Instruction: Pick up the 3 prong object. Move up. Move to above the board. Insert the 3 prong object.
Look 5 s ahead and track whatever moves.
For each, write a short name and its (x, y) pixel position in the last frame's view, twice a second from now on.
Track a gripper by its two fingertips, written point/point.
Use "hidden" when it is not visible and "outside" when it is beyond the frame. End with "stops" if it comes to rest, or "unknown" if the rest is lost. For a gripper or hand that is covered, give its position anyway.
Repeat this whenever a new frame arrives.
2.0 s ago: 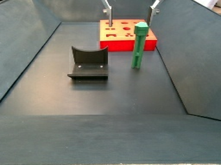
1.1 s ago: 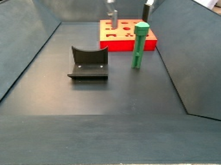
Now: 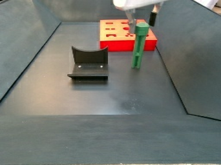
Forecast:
green three-prong peg: (139, 44) (139, 44) (139, 44) (139, 43) (138, 43) (140, 34) (144, 23) (151, 8) hidden hidden hidden
gripper: (133, 33)/(151, 26) (133, 35)/(150, 28) (134, 34)/(144, 30) (135, 33)/(142, 30) (134, 32)/(142, 29) (135, 28)/(142, 25) (140, 8)/(148, 6) outside outside outside outside

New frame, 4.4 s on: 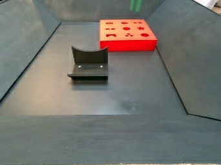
green three-prong peg: hidden hidden hidden hidden hidden hidden (128, 2) (132, 5) (132, 8) (129, 8) (128, 10)

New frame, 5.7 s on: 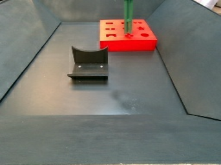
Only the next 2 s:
green three-prong peg: (128, 12) (129, 14) (129, 14) (129, 17) (129, 24)
gripper: outside outside/(134, 1) outside/(134, 1) (128, 1)/(134, 2) (128, 11)/(133, 14)

